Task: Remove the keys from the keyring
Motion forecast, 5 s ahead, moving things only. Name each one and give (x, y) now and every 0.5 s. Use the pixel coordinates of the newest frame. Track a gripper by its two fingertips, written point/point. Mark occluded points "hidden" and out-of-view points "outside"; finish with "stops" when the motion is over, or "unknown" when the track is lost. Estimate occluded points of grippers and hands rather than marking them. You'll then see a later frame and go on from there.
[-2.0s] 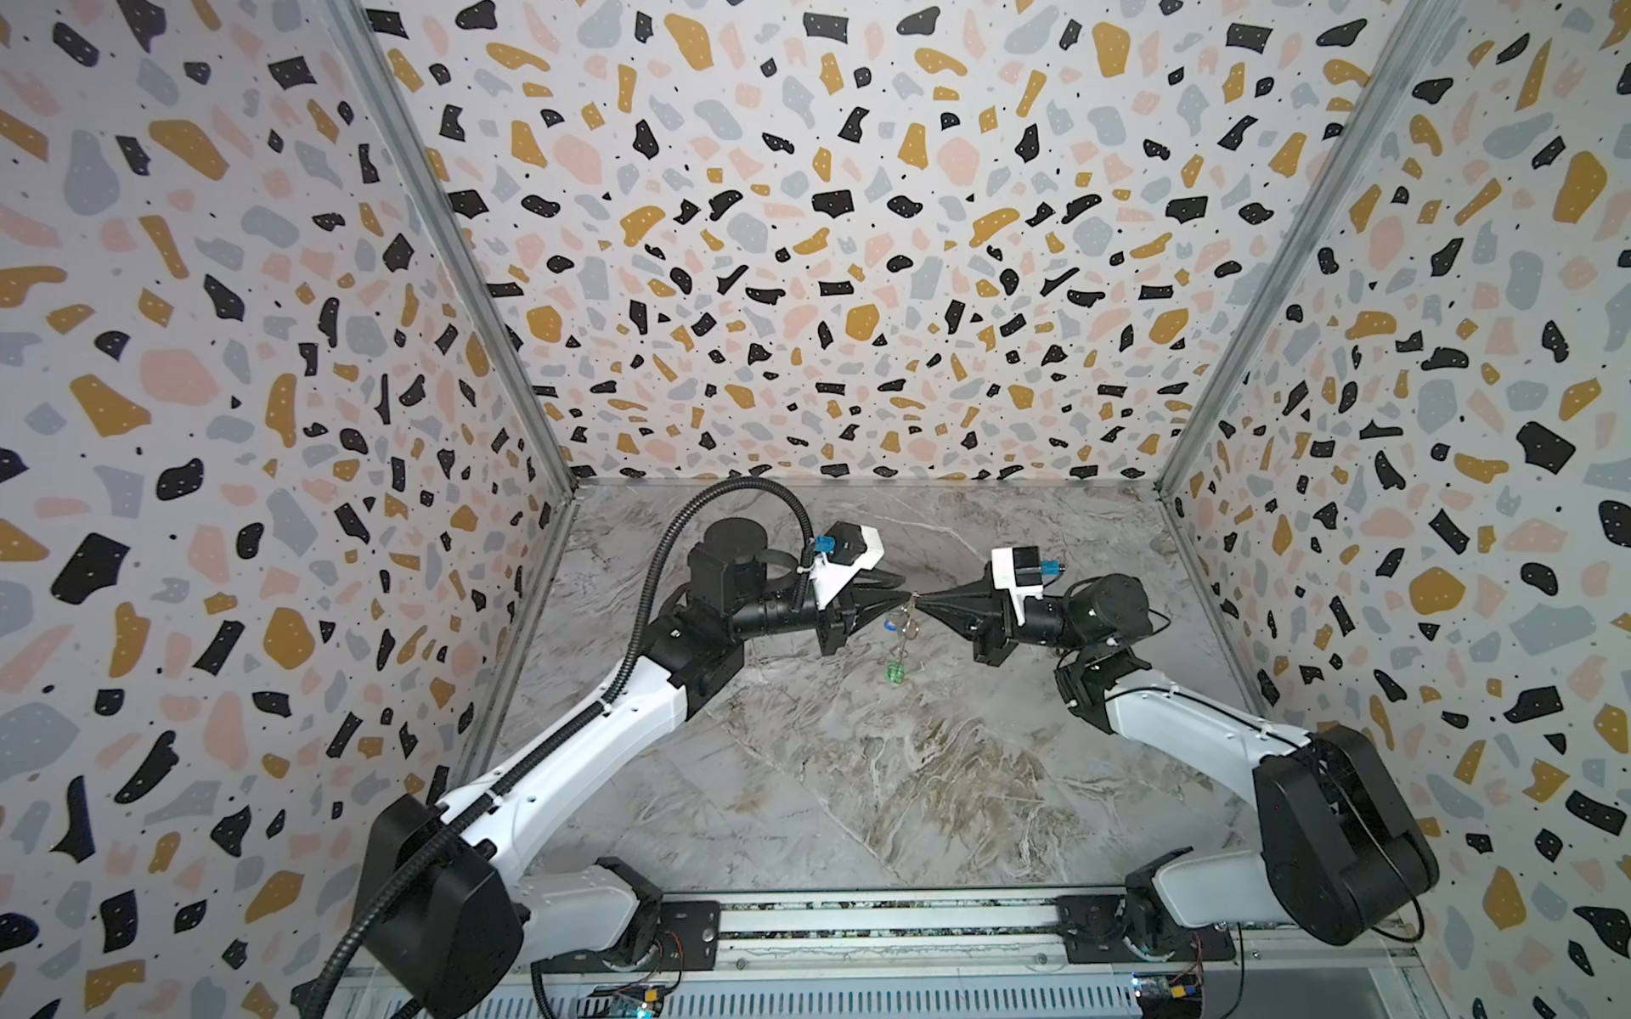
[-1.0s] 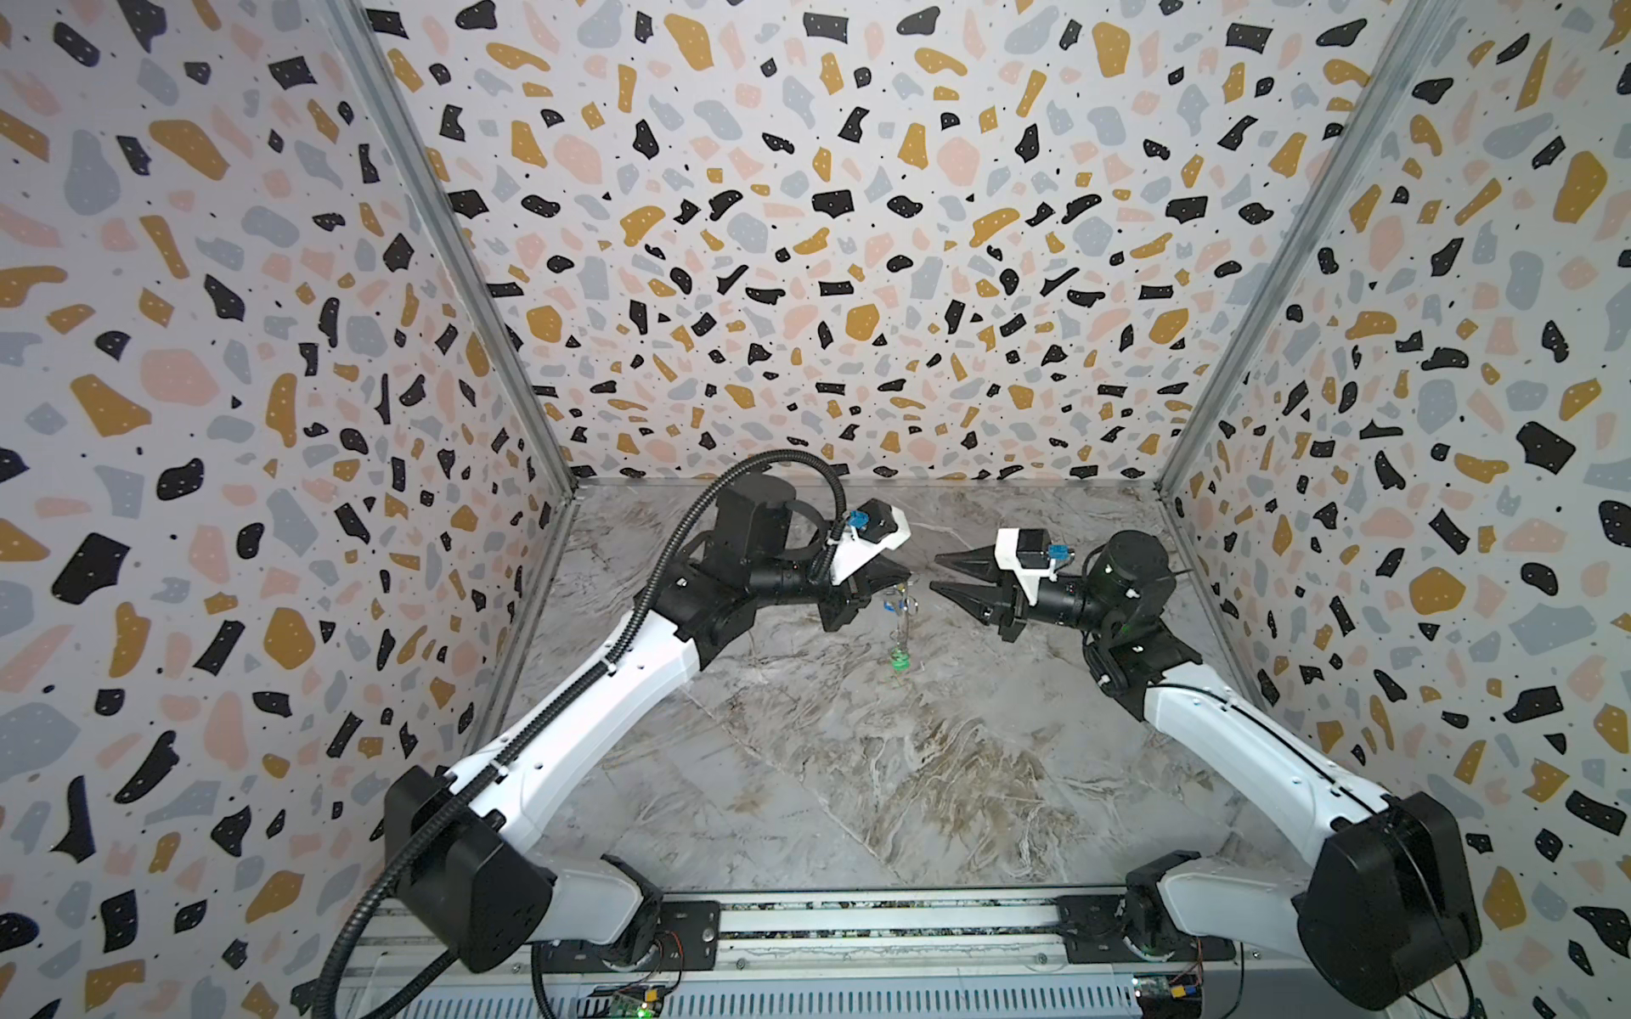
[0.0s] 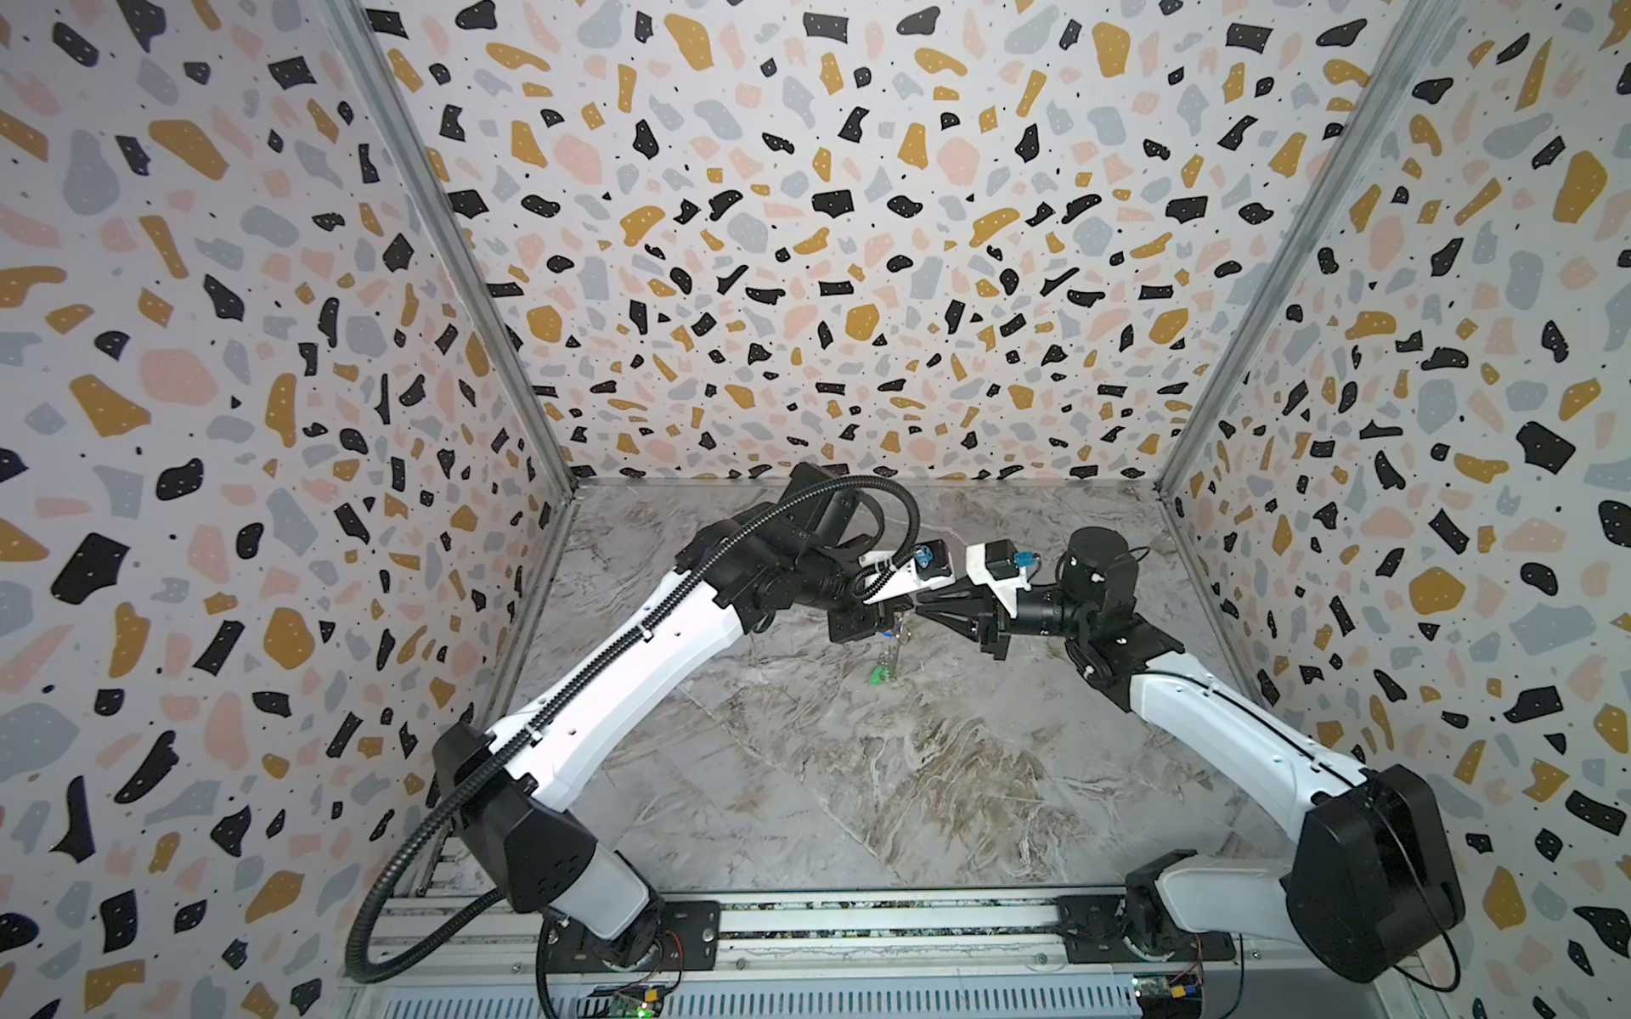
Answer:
key with green tag: (879, 673) (883, 675) (895, 677) (899, 672) (895, 669) (897, 666) (932, 663) (898, 664) (906, 670) (887, 670) (879, 670)
robot's left gripper: (910, 606)/(910, 607) (910, 607)/(910, 607) (867, 570)/(880, 603) (869, 599)/(884, 628) (885, 599)/(894, 617) (900, 616)/(900, 618) (909, 614)/(909, 615) (883, 602)/(894, 627) (883, 593)/(891, 610) (894, 598)/(897, 604) (899, 596)/(899, 597)

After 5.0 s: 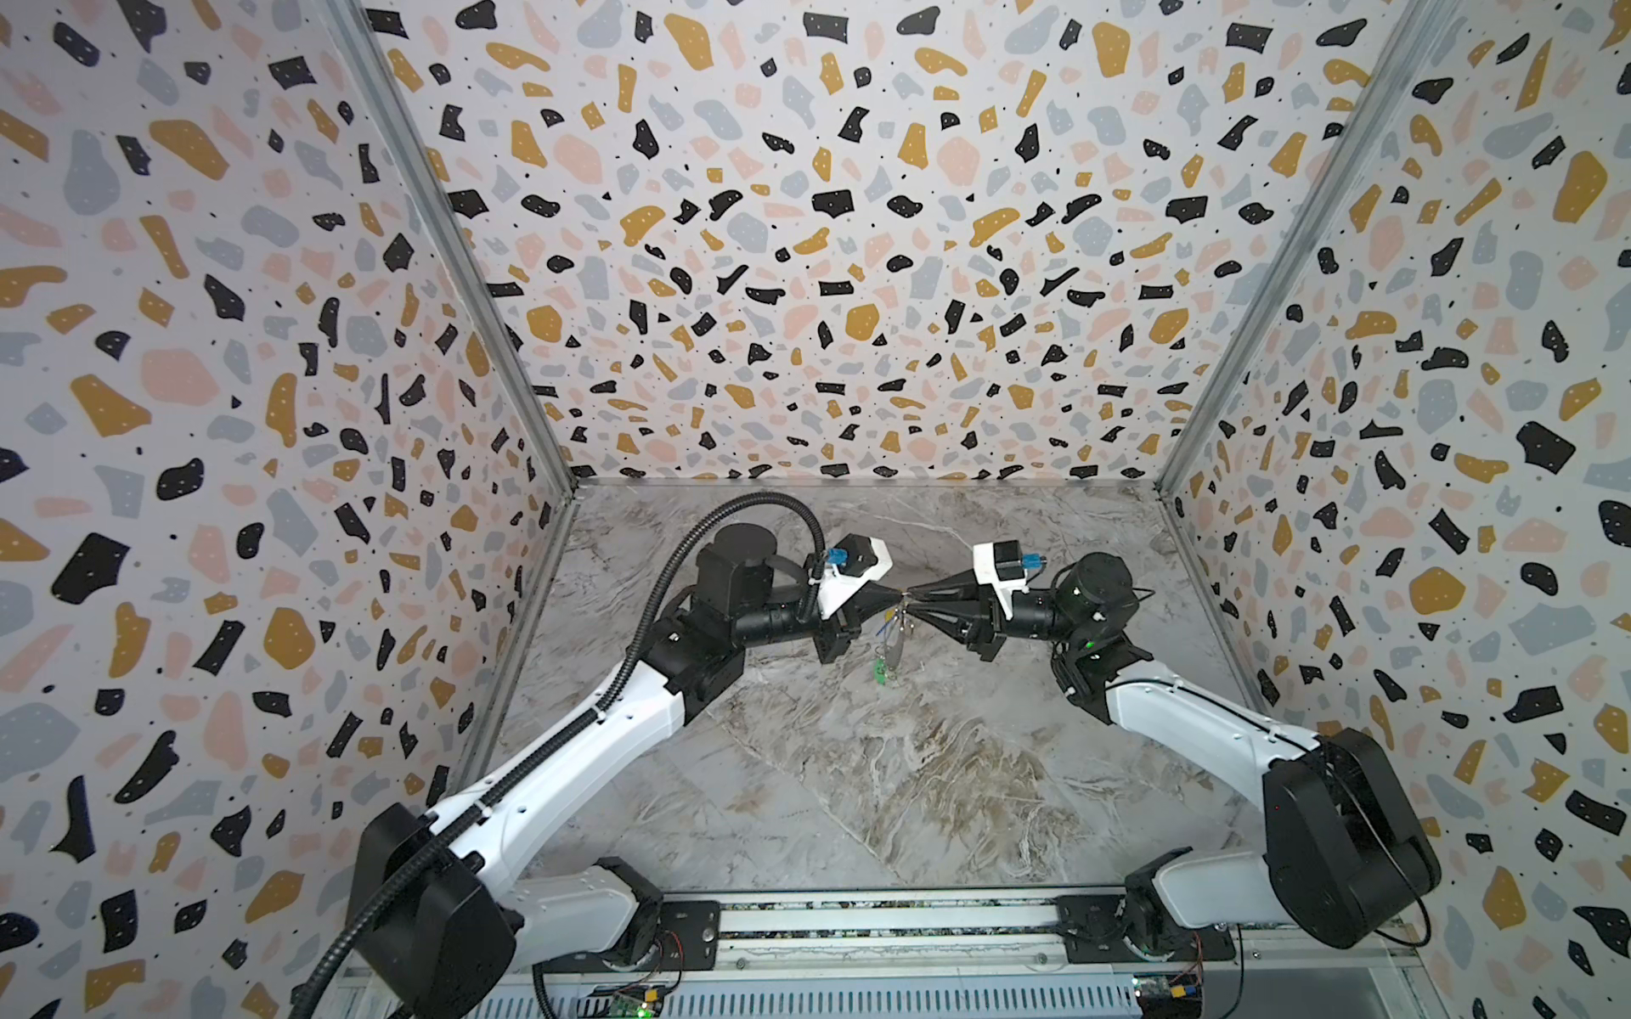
robot's left gripper: (899, 596)/(899, 597) (905, 594)/(905, 594) (905, 604)/(905, 604) (909, 607)/(909, 607) (909, 607)/(909, 608) (904, 583)/(909, 613) (881, 600)/(893, 633) (891, 607)/(902, 633) stops

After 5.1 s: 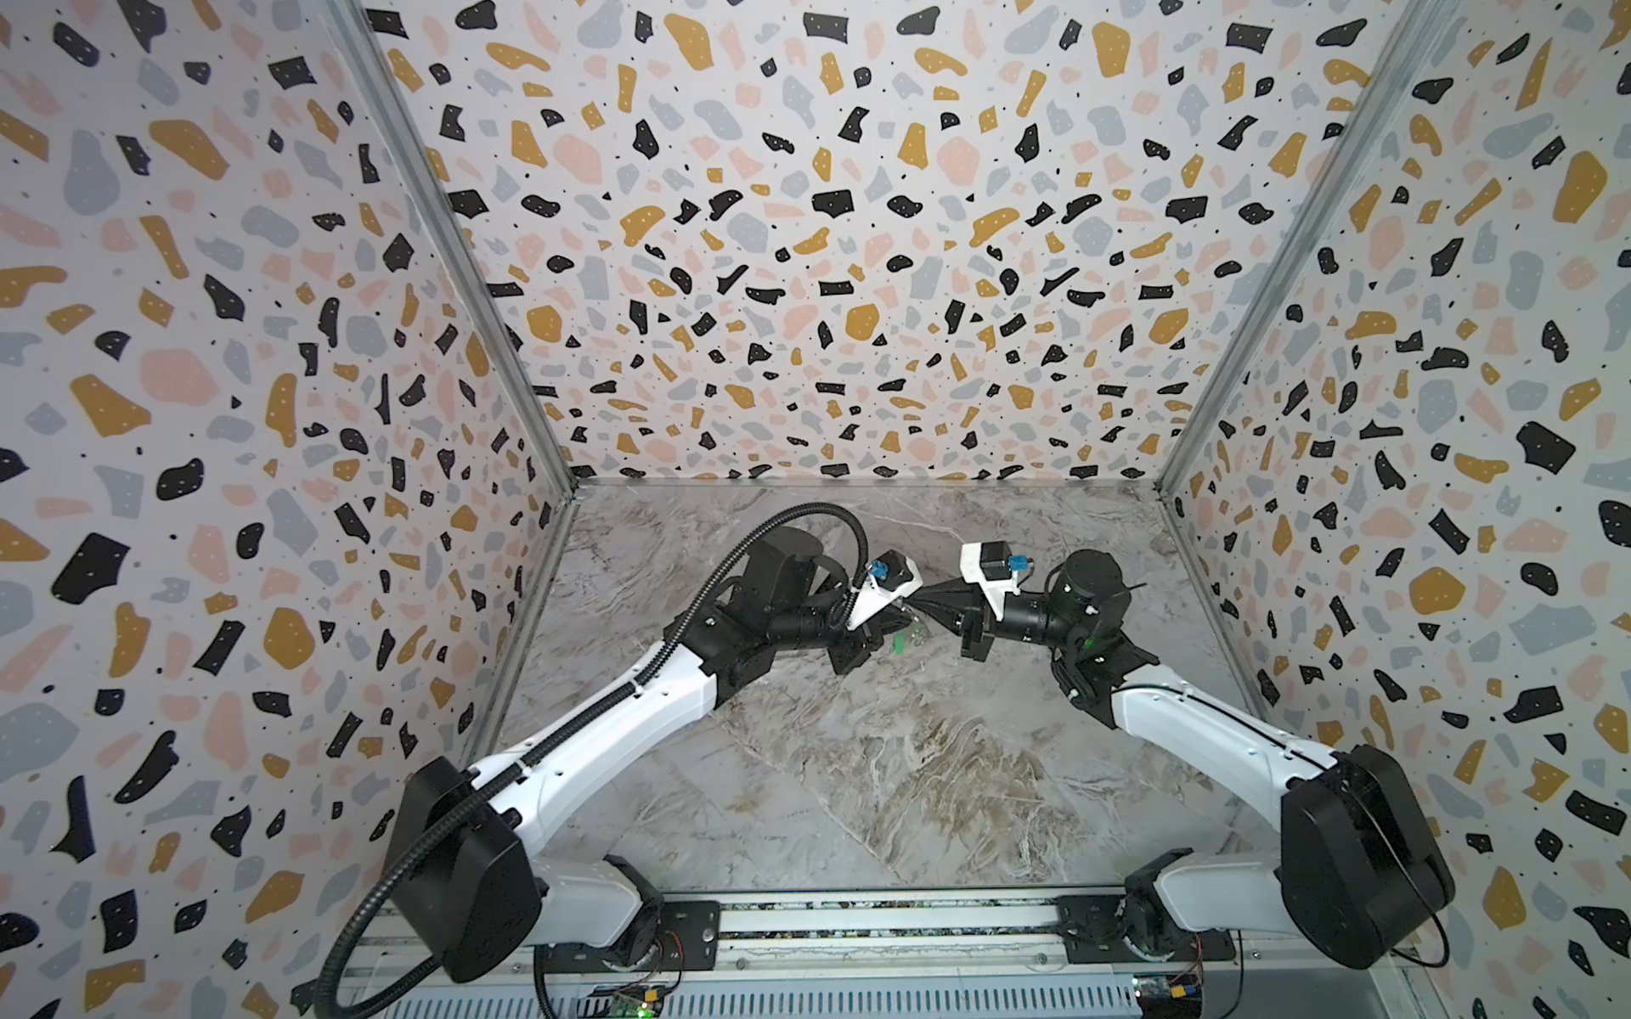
large metal keyring with yellow sleeve: (910, 622) (910, 619) (905, 619) (953, 606) (956, 631) (937, 657) (870, 672) (857, 679) (863, 675) (869, 675) (888, 669)
key with green tag: (900, 642) hidden (884, 657) (951, 619) (936, 657) (939, 666) (931, 672) (925, 669) (922, 668) (922, 670) hidden
robot's left gripper: (905, 617)/(906, 619) (911, 612)/(912, 613) (893, 609)/(894, 610) (820, 619)/(821, 619) (776, 654)/(780, 655) (738, 611)/(767, 614) (724, 588)/(756, 593) (743, 588)/(773, 597) (826, 645)/(848, 664) (828, 697)/(851, 715) (833, 677)/(858, 692)
robot's right gripper: (904, 597)/(904, 596) (904, 586)/(904, 585) (920, 579)/(920, 579) (952, 581)/(952, 580) (984, 595)/(984, 595) (908, 641)/(908, 640) (835, 655)/(836, 653) (847, 641)/(858, 617) (892, 607)/(906, 592) (893, 643)/(906, 631) (919, 680)/(933, 667)

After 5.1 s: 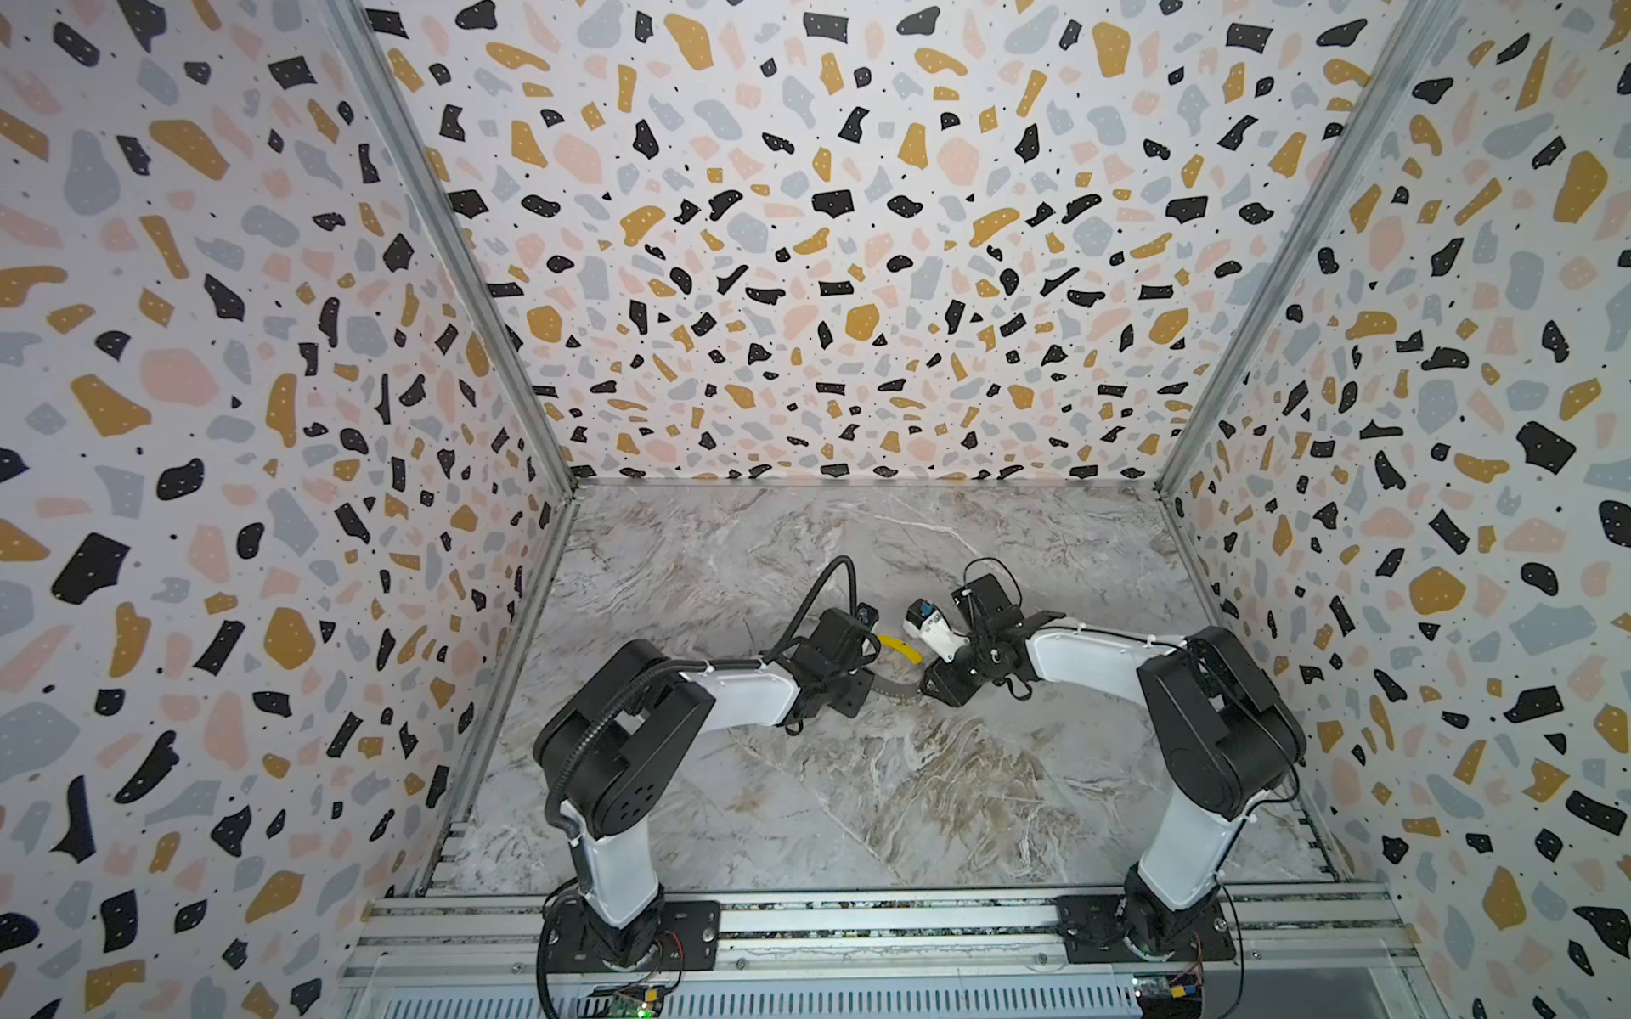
key with green tag: hidden hidden (945, 709) (942, 709) hidden hidden (902, 708) stops
robot's left gripper: (840, 671)/(864, 685) (872, 635)/(895, 650) (856, 627)/(879, 642) (857, 615)/(881, 630) (854, 616)/(877, 633) (839, 633)/(860, 652) (831, 618)/(853, 637) (808, 593)/(841, 612) stops
robot's right gripper: (919, 686)/(934, 674) (908, 690)/(926, 681) (918, 685)/(936, 673) (913, 695)/(932, 680) (882, 740)/(902, 724) (876, 691)/(895, 677) (935, 657)/(940, 631) (929, 686)/(926, 668) (925, 690)/(922, 678) (919, 688)/(918, 682) (909, 682)/(909, 681)

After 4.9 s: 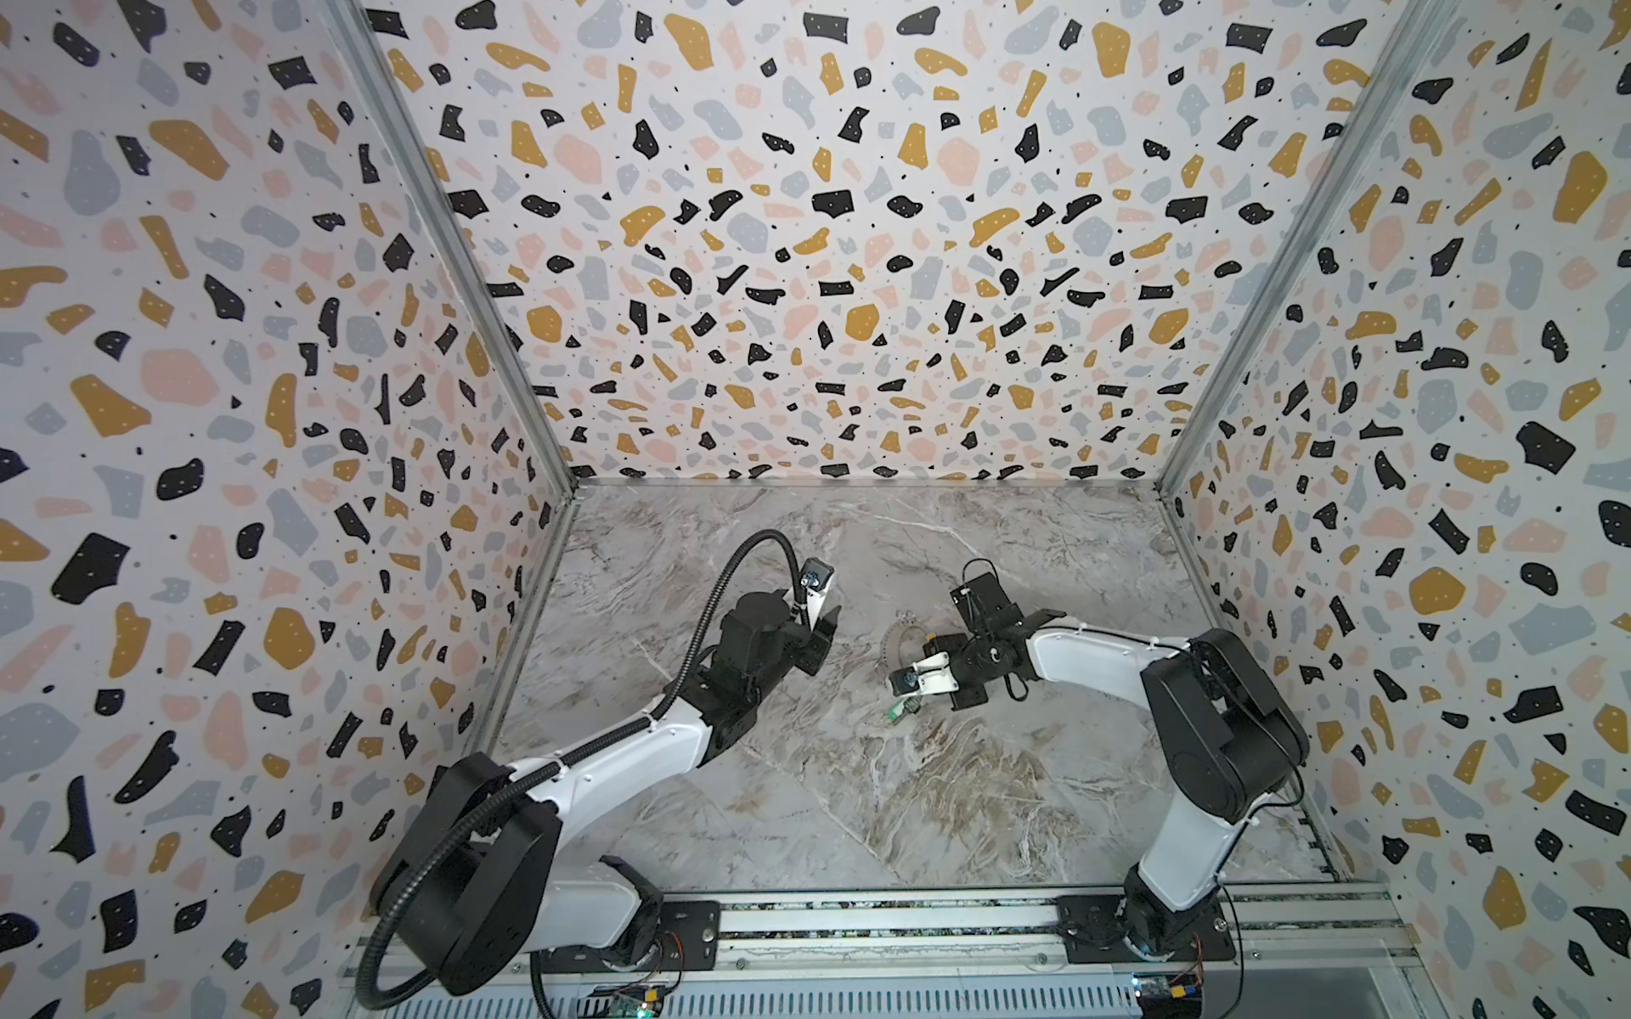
large metal keyring with yellow sleeve: (910, 645) (895, 634) (880, 627) (878, 637) (892, 639) (893, 638) (894, 637) (896, 633) stops
key with green tag: (902, 708) (887, 641) (883, 606) (882, 608) (887, 609) (889, 611) (892, 614) (891, 611) (894, 609) stops
robot's left gripper: (809, 592)/(836, 609) (813, 573)/(838, 594) (833, 575)/(854, 601) (857, 581)/(869, 600) (866, 577)/(874, 591) (884, 583)/(890, 598) (890, 592)/(890, 593) (893, 588)/(894, 588) (899, 587)/(899, 587) stops
robot's right gripper: (913, 686)/(913, 685) (894, 618)/(894, 618) (893, 583)/(893, 583) (895, 585)/(895, 584) (897, 592)/(897, 591) (896, 596)/(896, 595) (896, 595)/(896, 594) (934, 574)/(936, 550) (923, 599)/(923, 576) stops

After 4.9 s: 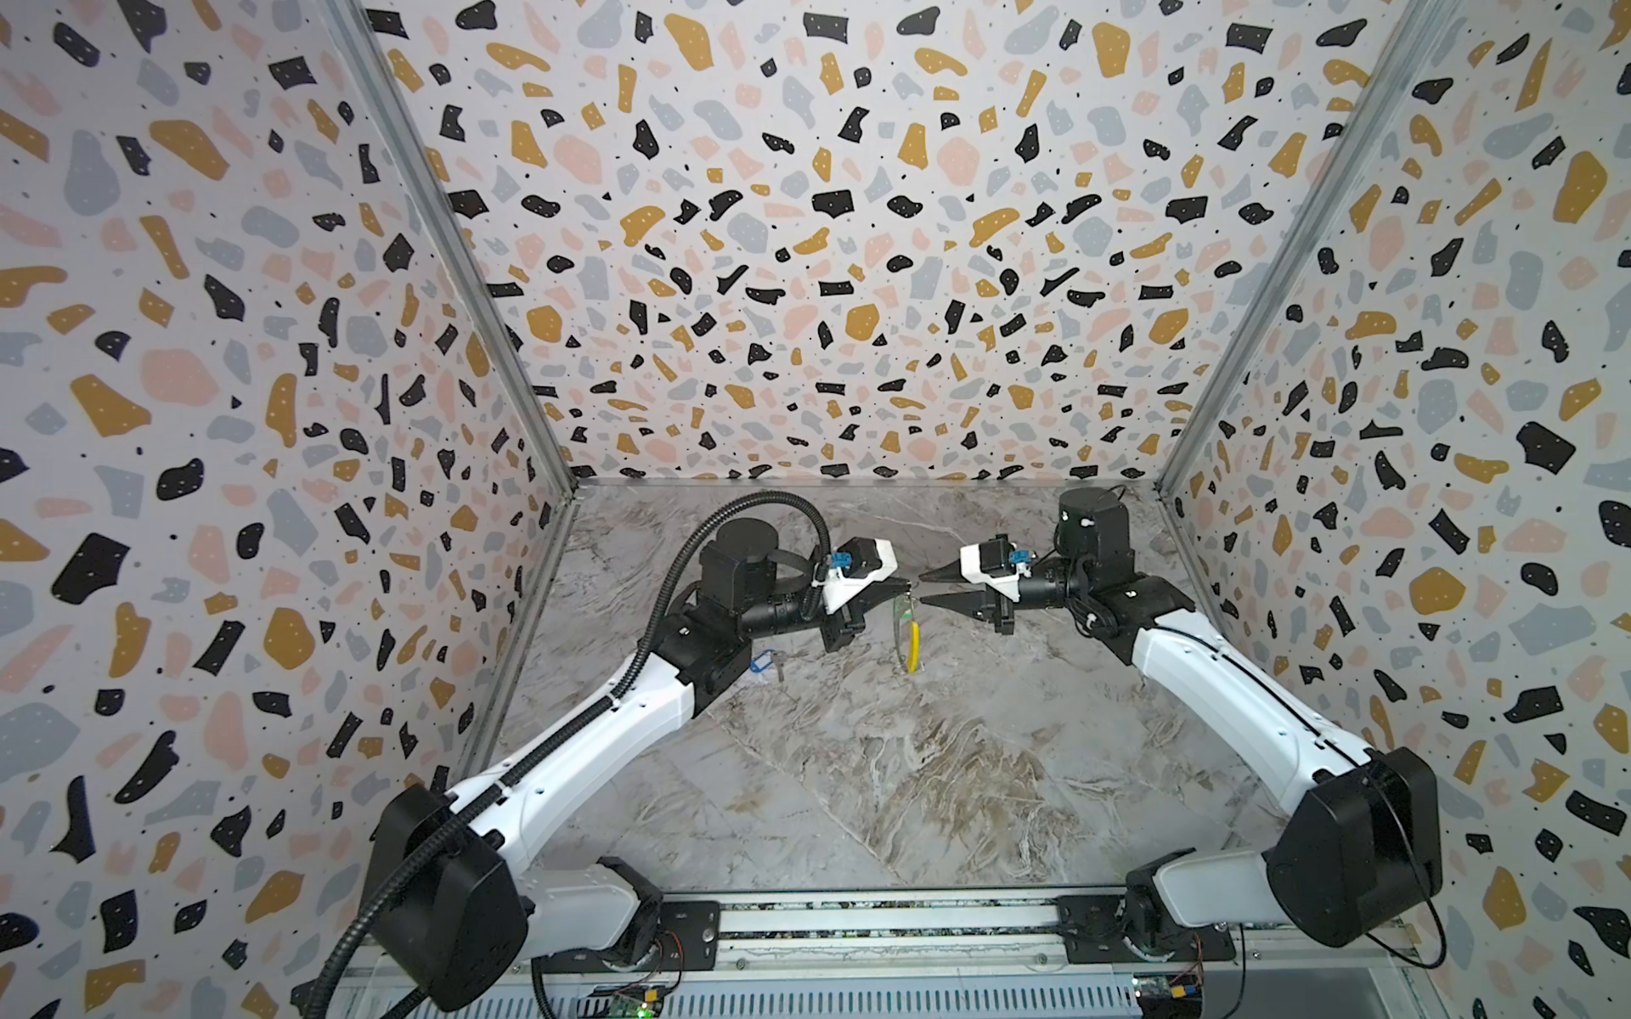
robot's left gripper: (906, 584)/(906, 585) (906, 585)/(907, 585) (906, 586)/(906, 587) (904, 584)/(905, 586) (874, 563)/(881, 580) (891, 572)/(896, 591) (890, 584)/(893, 596) (891, 593)/(891, 594) (894, 580)/(894, 580) (912, 580)/(912, 580) (917, 575)/(917, 576)

